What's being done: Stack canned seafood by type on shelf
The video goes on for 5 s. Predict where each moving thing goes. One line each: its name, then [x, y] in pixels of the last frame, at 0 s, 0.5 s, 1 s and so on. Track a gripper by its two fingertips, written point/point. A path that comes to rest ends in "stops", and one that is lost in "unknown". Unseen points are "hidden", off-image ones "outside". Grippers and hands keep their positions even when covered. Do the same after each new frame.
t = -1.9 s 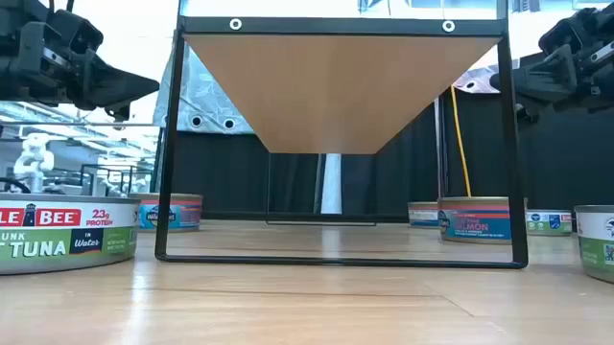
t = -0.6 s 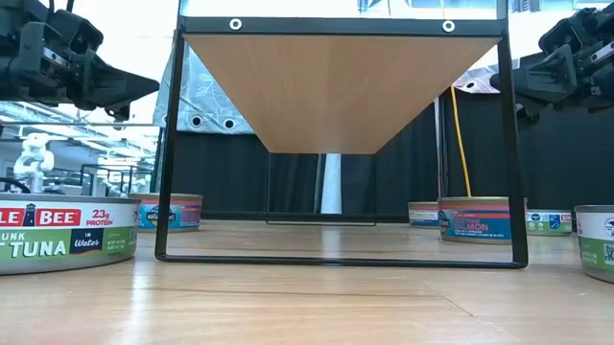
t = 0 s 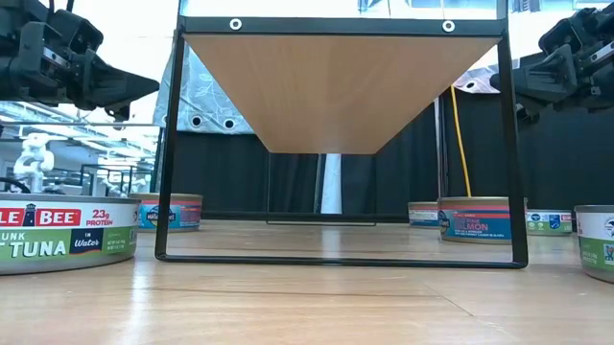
robot's left gripper: [156, 87]/[155, 87] [156, 87]/[155, 87] [156, 87]/[155, 87] [156, 87]/[155, 87] [156, 87]/[155, 87] [156, 87]/[155, 86] [156, 86]/[156, 86] outside outside outside [181, 29]/[181, 25]

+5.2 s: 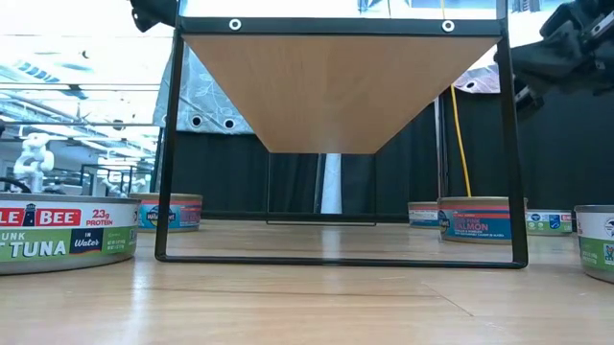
blue salmon can: [165, 212] [165, 212] [165, 212] [165, 212] [165, 212] [165, 212] [159, 206] [151, 202] [140, 199] [129, 196] [129, 196]
robot's left gripper: [186, 30]/[186, 26] [166, 43]/[165, 39] [142, 136]/[141, 135] [134, 174]/[133, 173] [132, 185]/[132, 185] [133, 189]/[133, 189] [129, 190]/[129, 190] [115, 193]/[114, 193] [79, 217]/[79, 217] [97, 115]/[96, 115] [147, 112]/[115, 104]
robot's right gripper: [488, 54]/[488, 54] [484, 55]/[484, 55] [479, 63]/[479, 63] [479, 69]/[479, 69] [479, 70]/[479, 70] [479, 71]/[479, 71] [479, 71]/[479, 71] [480, 72]/[480, 72] [480, 72]/[480, 72] [480, 76]/[480, 76] [479, 63]/[479, 63]

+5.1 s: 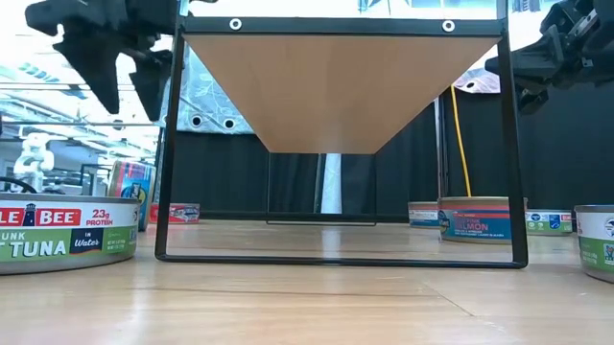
blue salmon can: [129, 196] [129, 196] [129, 196] [129, 196] [129, 196] [126, 164] [122, 127] [119, 100] hidden hidden hidden
robot's left gripper: [154, 121]/[114, 116] [160, 136]/[95, 141] [171, 154]/[103, 158] [171, 164]/[103, 168] [161, 178]/[95, 184] [150, 180]/[105, 183] [142, 170]/[109, 174] [155, 47]/[132, 40] outside outside outside
robot's right gripper: [479, 63]/[479, 64] [480, 62]/[478, 66] [481, 62]/[478, 69] [482, 62]/[477, 70] [483, 61]/[478, 69] [483, 61]/[478, 69] [483, 61]/[478, 69] [483, 51]/[478, 59] [484, 28]/[479, 37] [484, 28]/[479, 35] [486, 16]/[482, 23]

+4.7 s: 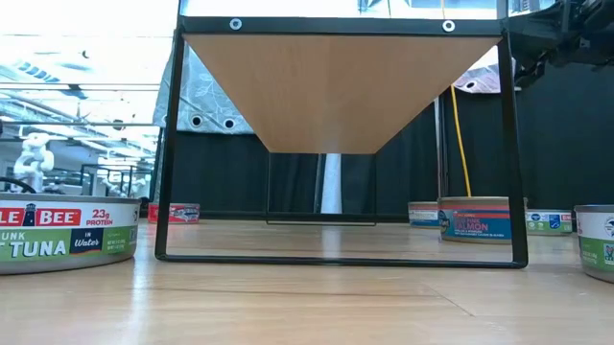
robot's left gripper: outside outside [316, 59]/[326, 36] [328, 87]/[340, 64] [333, 97]/[345, 77] [326, 108]/[341, 91] [323, 113]/[339, 96] [317, 115]/[341, 89] [305, 106]/[329, 83] [293, 80]/[301, 75] [295, 94]/[299, 94]
robot's right gripper: [485, 23]/[480, 31] [486, 16]/[482, 23] [485, 21]/[481, 28] [484, 31]/[479, 37] [484, 30]/[479, 36] [484, 29]/[479, 36] [484, 31]/[479, 37] [484, 33]/[479, 40] [484, 36]/[479, 43] stops

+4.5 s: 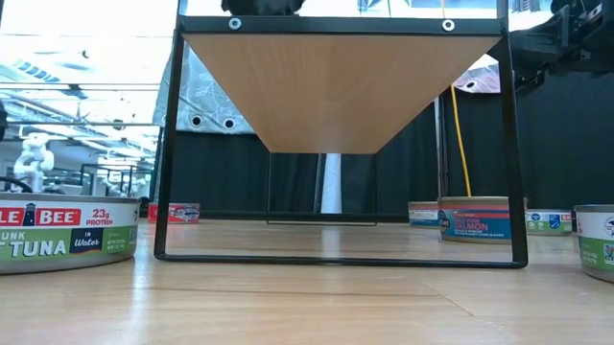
blue salmon can: [432, 215] [432, 215] [432, 215] [432, 215] [432, 215] [432, 215] [432, 215] [432, 215] [433, 213] [441, 205] [448, 203]
robot's left gripper: [293, 80]/[301, 75] [295, 94]/[299, 94] [304, 93]/[307, 93] [297, 99]/[300, 99] [283, 25]/[286, 21] [242, 69]/[245, 71] [245, 64]/[248, 65] [233, 80]/[234, 83] [216, 58]/[217, 58] stops
robot's right gripper: [483, 40]/[478, 47] [483, 40]/[478, 47] [483, 40]/[478, 47] [470, 54]/[468, 61] [435, 67]/[437, 69] [432, 138]/[432, 138] [453, 187]/[453, 187] [450, 197]/[450, 197] [454, 199]/[454, 199] [461, 206]/[461, 206] [495, 229]/[495, 229]

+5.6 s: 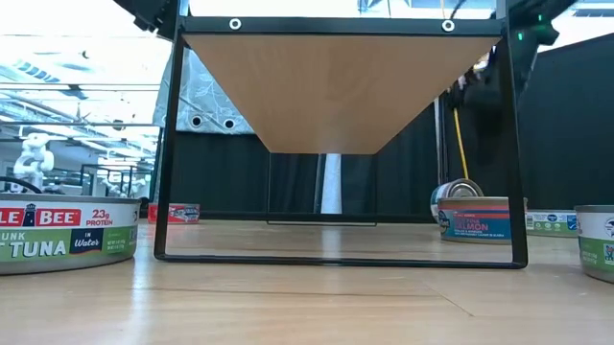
blue salmon can: [457, 203] [459, 204] [461, 204] [465, 205] [475, 201] [473, 157] hidden hidden hidden hidden hidden
robot's left gripper: [215, 51]/[217, 51] [216, 47]/[219, 47] [216, 48]/[218, 48] [216, 48]/[218, 49] [215, 48]/[218, 49] [215, 48]/[218, 49] [216, 47]/[219, 47] [217, 46]/[219, 47] [215, 42]/[218, 42] [213, 37]/[215, 37] [212, 36]/[214, 35]
robot's right gripper: [469, 165]/[471, 166] [454, 157]/[433, 154] [457, 184]/[435, 179] [466, 200]/[446, 197] [471, 197]/[460, 196] [464, 153]/[458, 157] [421, 58]/[419, 76] [355, 9]/[355, 32] [325, 56]/[330, 77] [323, 72]/[329, 92] [325, 75]/[332, 97]

